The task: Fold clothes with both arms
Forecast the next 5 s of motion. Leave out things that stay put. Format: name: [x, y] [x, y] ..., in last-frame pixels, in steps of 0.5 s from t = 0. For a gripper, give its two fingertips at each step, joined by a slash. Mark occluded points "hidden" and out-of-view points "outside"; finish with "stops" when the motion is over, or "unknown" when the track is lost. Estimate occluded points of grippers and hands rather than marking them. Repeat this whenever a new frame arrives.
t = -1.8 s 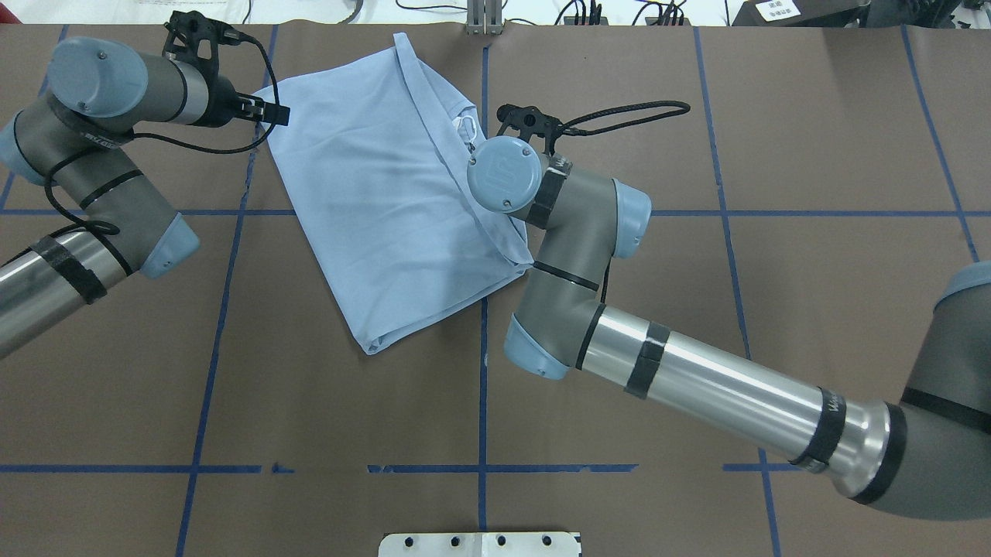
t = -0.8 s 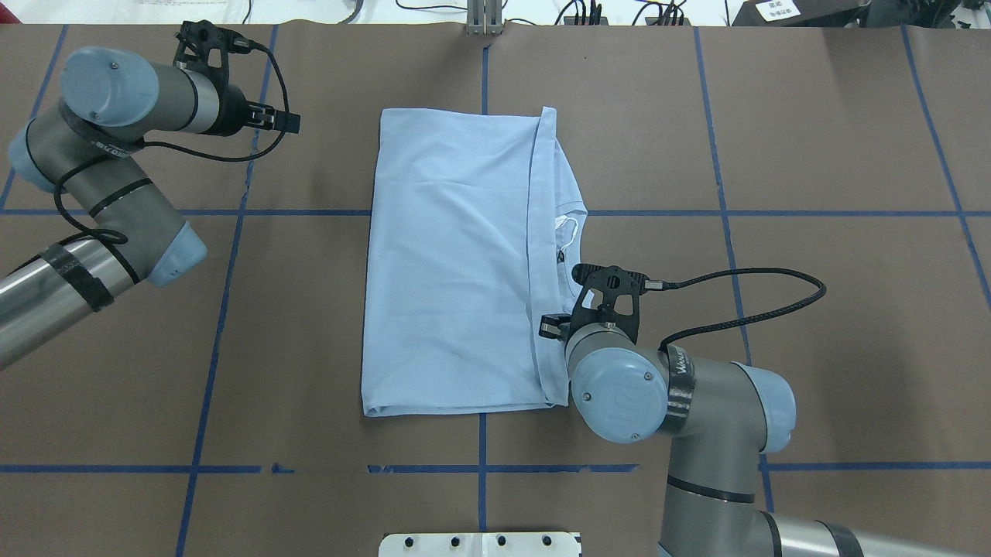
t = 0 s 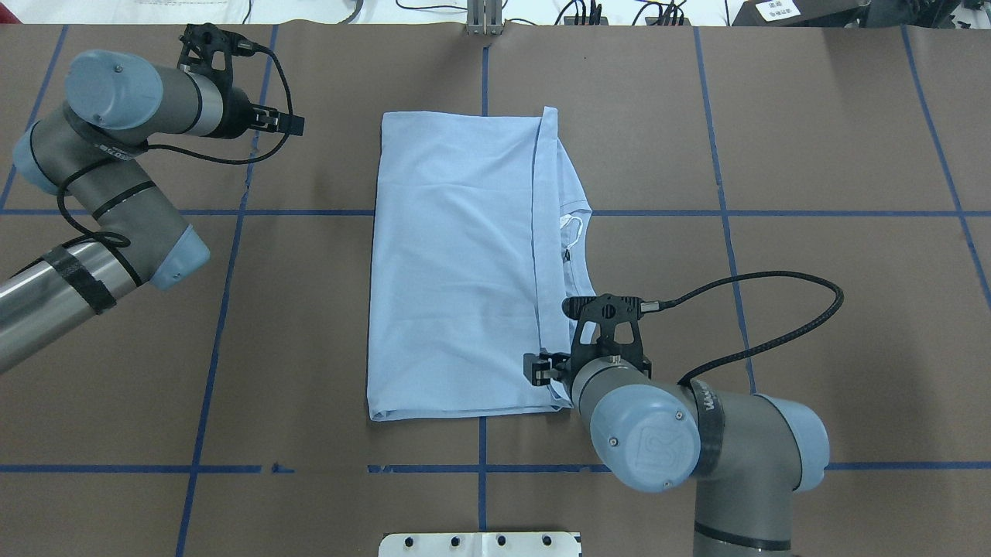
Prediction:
light blue shirt: [475, 266] [475, 266] [475, 266] [475, 266] [479, 268] [485, 270] [491, 272] stops
robot's left gripper: [253, 115]/[302, 126] [255, 117]/[304, 129] [255, 118]/[304, 130] [256, 118]/[305, 130] [256, 118]/[305, 130] [258, 121]/[307, 133] [260, 124]/[309, 135] [265, 129]/[313, 139] stops
robot's right gripper: [545, 355]/[604, 354] [546, 397]/[578, 391] [556, 391]/[569, 387] [557, 394]/[569, 390] [562, 395]/[562, 395] [577, 387]/[577, 387] [622, 395]/[622, 395] [608, 410]/[632, 409] [577, 378]/[637, 373] [569, 334]/[627, 322] [580, 334]/[635, 320]

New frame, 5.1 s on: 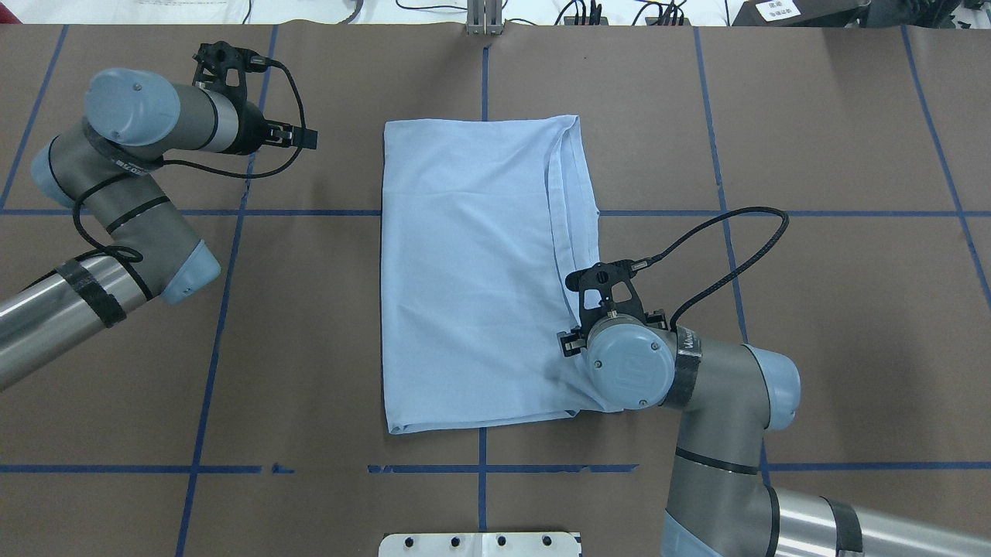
robot's left gripper: [267, 133]/[316, 141] [270, 136]/[318, 145] [276, 136]/[325, 144] [307, 167]/[356, 166] [342, 292]/[392, 283] [370, 409]/[412, 395] [388, 433]/[422, 416] [395, 428]/[427, 411] [396, 424]/[426, 407] stops
robot's right gripper: [581, 332]/[636, 319] [604, 310]/[660, 296] [622, 298]/[679, 286] [586, 270]/[645, 272] [595, 269]/[646, 289] [594, 275]/[643, 297] stops

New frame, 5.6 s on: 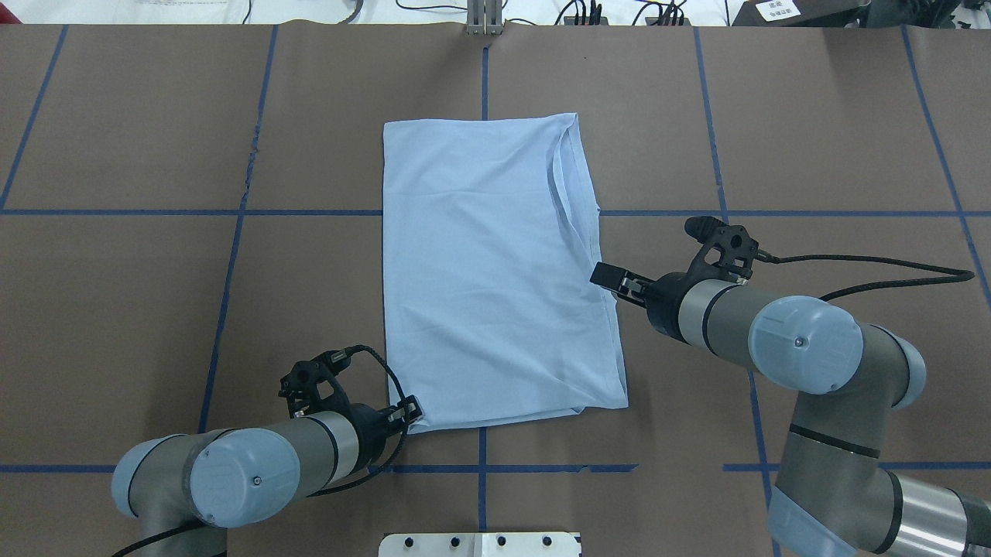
robot's right gripper: [595, 276]/[644, 298] [588, 285]/[633, 311] [549, 324]/[585, 357] [551, 356]/[585, 389] [548, 380]/[584, 416] [551, 385]/[586, 421] [554, 380]/[587, 414] [554, 372]/[584, 407] [562, 384]/[567, 390] [560, 382]/[562, 384] [552, 374]/[554, 376]

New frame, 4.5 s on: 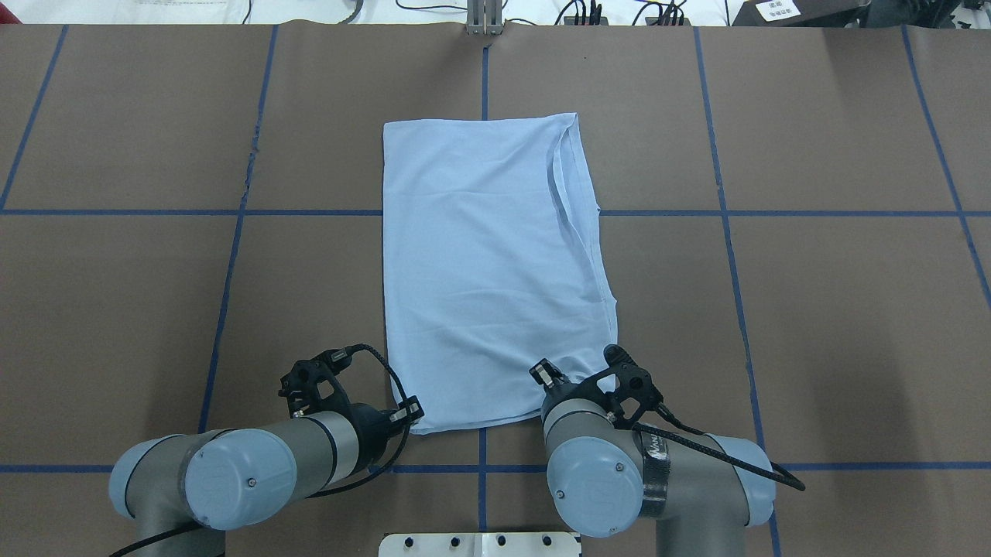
light blue shirt: [495, 275] [488, 291] [491, 341] [491, 350] [490, 335] [489, 328] stops
robot's left gripper: [414, 415]/[416, 414] [416, 414]/[418, 413] [386, 429]/[388, 428] [377, 422]/[380, 421] [391, 364]/[394, 363] [388, 327]/[390, 326] [391, 297]/[394, 296] [393, 282]/[395, 281] [393, 278]/[396, 277] [366, 258]/[411, 251] [357, 256]/[414, 247]
robot's right gripper: [560, 381]/[562, 384] [551, 374]/[553, 376] [570, 422]/[573, 425] [570, 426]/[573, 429] [547, 357]/[549, 359] [542, 303]/[545, 306] [540, 288]/[543, 290] [541, 286]/[543, 288] [538, 277]/[541, 280] [513, 268]/[555, 286] [491, 309]/[550, 316]

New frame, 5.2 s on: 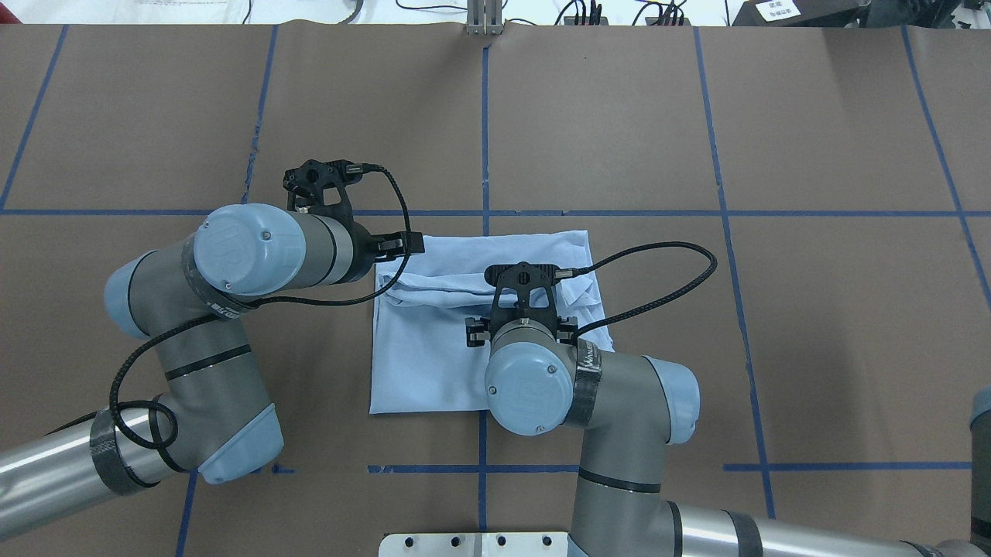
robot's left gripper: [357, 256]/[414, 247] [357, 256]/[414, 247] [359, 255]/[415, 246] [360, 256]/[417, 247] [362, 279]/[417, 272] [374, 307]/[429, 303] [367, 296]/[422, 291] [351, 232]/[404, 227] [333, 181]/[386, 177] [378, 226]/[419, 214] [384, 242]/[404, 236]
robot's right gripper: [490, 320]/[549, 319] [498, 311]/[555, 304] [512, 260]/[566, 254] [543, 181]/[599, 177] [538, 154]/[595, 154] stops

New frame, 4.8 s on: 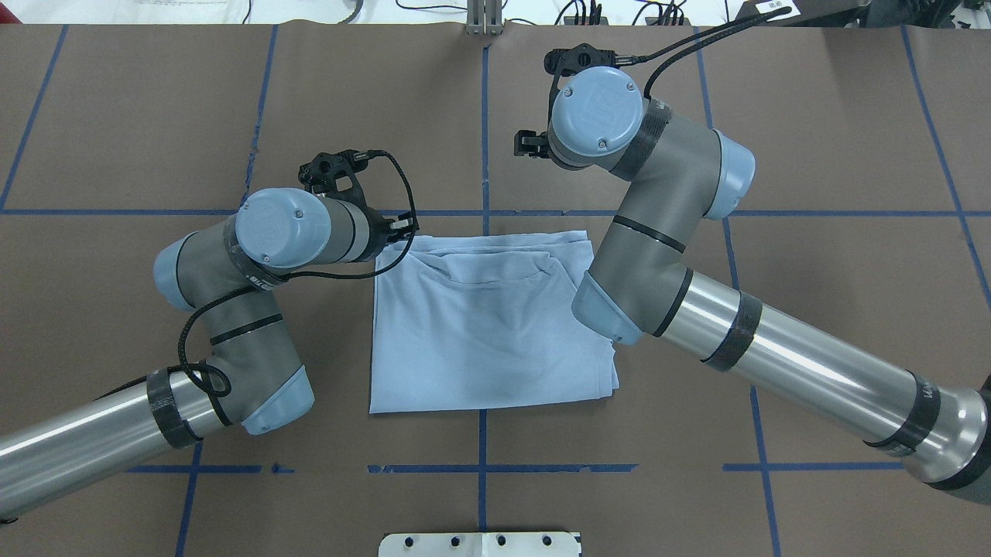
light blue shirt: [489, 323] [489, 323] [489, 323] [489, 323] [487, 322] [474, 316] [463, 311] stops
robot's left gripper: [388, 239]/[408, 233] [385, 241]/[406, 235] [375, 248]/[398, 242] [382, 261]/[402, 255] [387, 259]/[388, 259] [360, 250]/[362, 250] [345, 238]/[383, 232] [332, 235]/[385, 228] stops
robot's right gripper: [536, 152]/[594, 153] [536, 153]/[594, 154] [538, 153]/[596, 155] [541, 154]/[599, 156] [542, 155]/[600, 156] [542, 155]/[599, 157] [515, 183]/[571, 192] [501, 229]/[543, 237] [511, 245]/[535, 249] [517, 247]/[530, 249] [522, 245]/[522, 245]

